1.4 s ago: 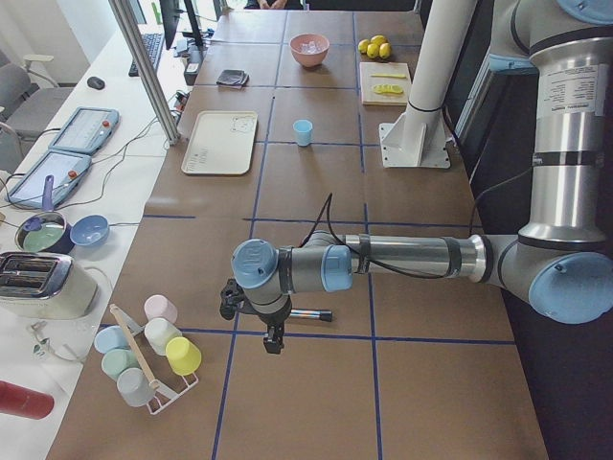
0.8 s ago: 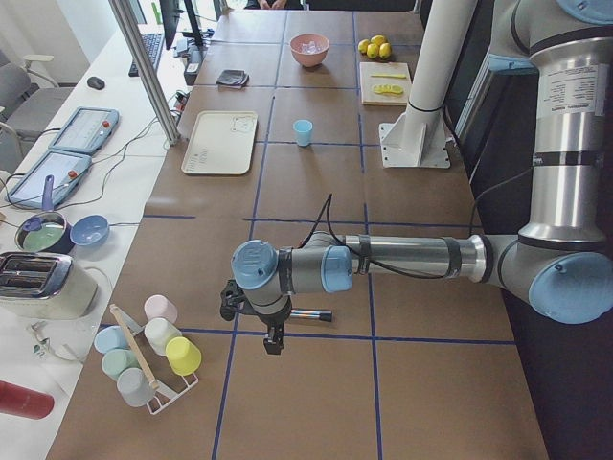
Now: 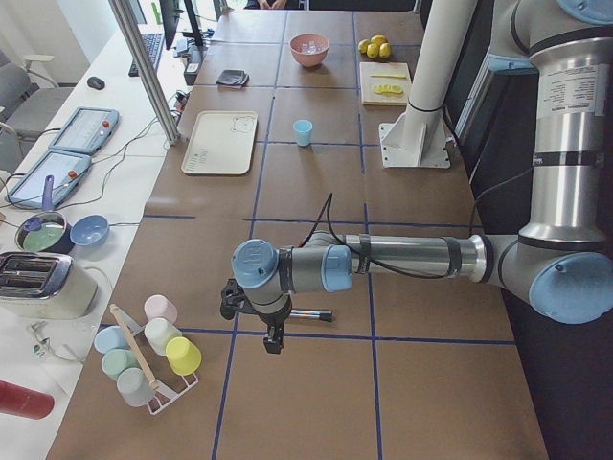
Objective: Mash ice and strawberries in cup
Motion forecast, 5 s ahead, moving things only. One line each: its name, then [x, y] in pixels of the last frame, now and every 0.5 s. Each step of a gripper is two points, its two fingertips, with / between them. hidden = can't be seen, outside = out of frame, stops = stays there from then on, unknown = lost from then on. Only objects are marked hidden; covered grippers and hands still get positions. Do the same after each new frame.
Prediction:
ice cube: [314, 45] [314, 45] [314, 45] [314, 45] [314, 45] [314, 45] [314, 45] [314, 45] [314, 45] [313, 39] [308, 25]
robot's left gripper: [280, 345]/[287, 310] [280, 345]/[287, 310] [280, 345]/[287, 310] [280, 345]/[287, 310] [280, 344]/[286, 309] [280, 344]/[286, 309] [279, 343]/[286, 308] [278, 343]/[285, 308] [277, 342]/[284, 307] [274, 339]/[281, 304] [271, 333]/[278, 299]
robot's right gripper: [302, 11]/[299, 4] [306, 24]/[303, 17] [311, 37]/[309, 32] [314, 43]/[312, 38] [315, 48]/[312, 42] [315, 49]/[313, 44] [316, 49]/[313, 44] [315, 49]/[313, 45] [315, 48]/[314, 46] [315, 42]/[313, 40] [310, 28]/[309, 26]

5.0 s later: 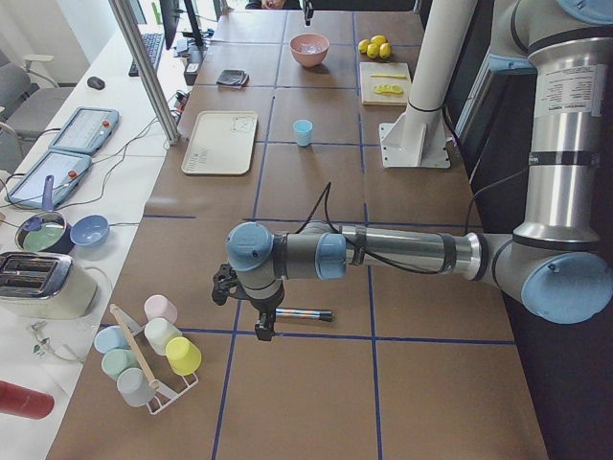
ice cube: [307, 24] [305, 55] [302, 86] [301, 111] [304, 117] hidden hidden hidden hidden hidden hidden
robot's right gripper: [309, 28]/[308, 26] [294, 42]/[293, 41] [297, 87]/[297, 85] [302, 115]/[302, 111] [304, 120]/[305, 117] [304, 122]/[305, 115] [304, 122]/[305, 114] [296, 106]/[298, 95] [297, 68]/[299, 60] [306, 44]/[307, 37] [312, 44]/[312, 36]

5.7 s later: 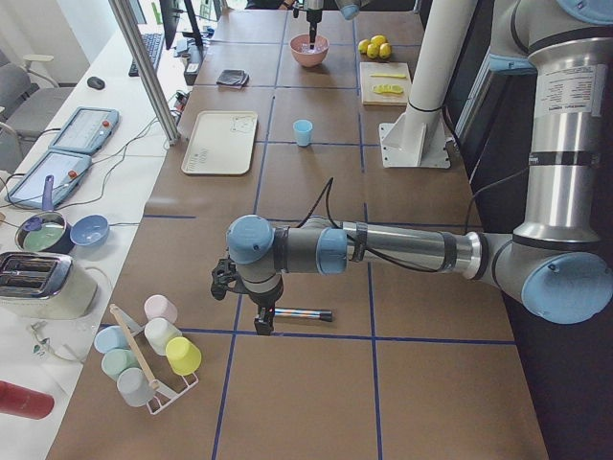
ice cube: [313, 50] [313, 50] [313, 50] [313, 50] [312, 47] [310, 40] [306, 64] [302, 89] [301, 117] [302, 121] [303, 123]
robot's right gripper: [313, 51]/[313, 43] [314, 54]/[314, 48] [314, 54]/[314, 49] [314, 55]/[314, 50] [313, 53]/[313, 50] [311, 42]/[311, 41] [301, 55]/[300, 53] [302, 92]/[302, 89] [301, 120]/[301, 117] stops

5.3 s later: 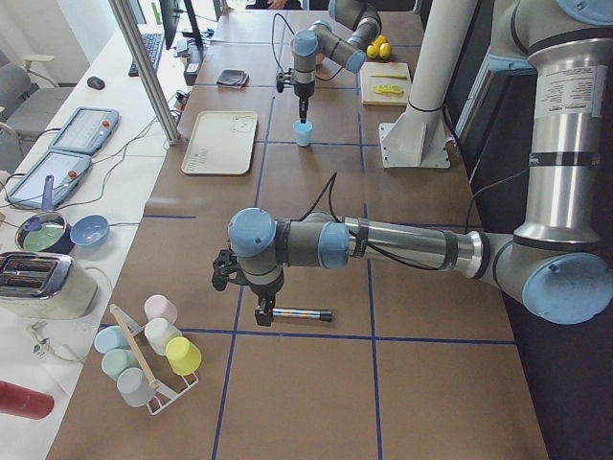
robot's right gripper: [304, 124]/[304, 118] [303, 124]/[304, 116] [303, 124]/[304, 110] [297, 89]/[300, 77] [295, 46]/[296, 36] [302, 35]/[301, 25] [306, 38]/[304, 29] [307, 45]/[307, 36] [304, 47]/[303, 39] [305, 49]/[304, 41] [306, 52]/[306, 45]

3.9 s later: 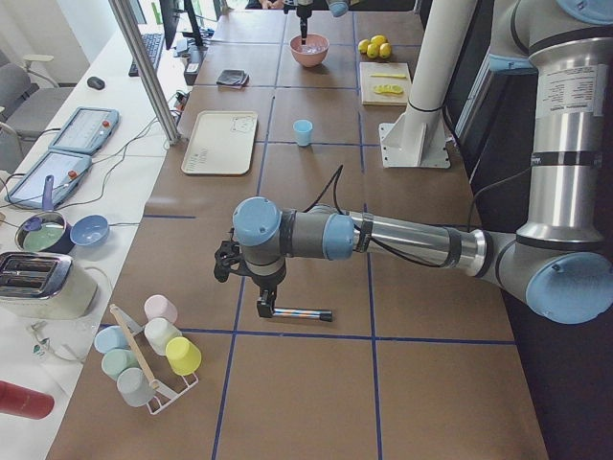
ice cube: [306, 48] [306, 48] [306, 48] [306, 48] [306, 48] [306, 39] [304, 54] [302, 81] [300, 108] [301, 115] [302, 118]
robot's right gripper: [304, 46]/[304, 38] [304, 48]/[304, 41] [306, 51]/[306, 45] [307, 52]/[306, 47] [307, 51]/[307, 48] [308, 43]/[308, 41] [301, 42]/[300, 40] [301, 76]/[301, 74] [302, 110]/[302, 107] [302, 121]/[303, 118] [304, 123]/[304, 120]

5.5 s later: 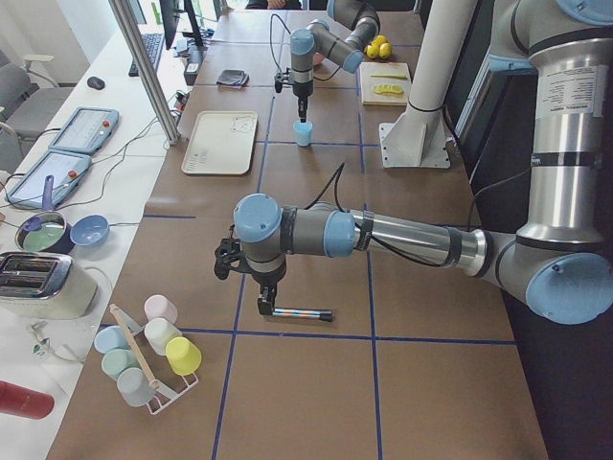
robot's left gripper: [271, 308]/[276, 274] [271, 308]/[276, 274] [270, 307]/[276, 274] [270, 307]/[276, 273] [269, 295]/[277, 262] [286, 251]/[291, 223] [298, 245]/[299, 222] [300, 249]/[301, 228] [303, 252]/[303, 231] [303, 253]/[303, 234] [303, 250]/[303, 243]
robot's right gripper: [304, 123]/[304, 119] [304, 123]/[304, 119] [303, 125]/[304, 115] [303, 125]/[304, 111] [296, 117]/[298, 104] [277, 82]/[278, 71] [275, 45]/[273, 35] [284, 24]/[282, 16] [288, 21]/[286, 13] stops

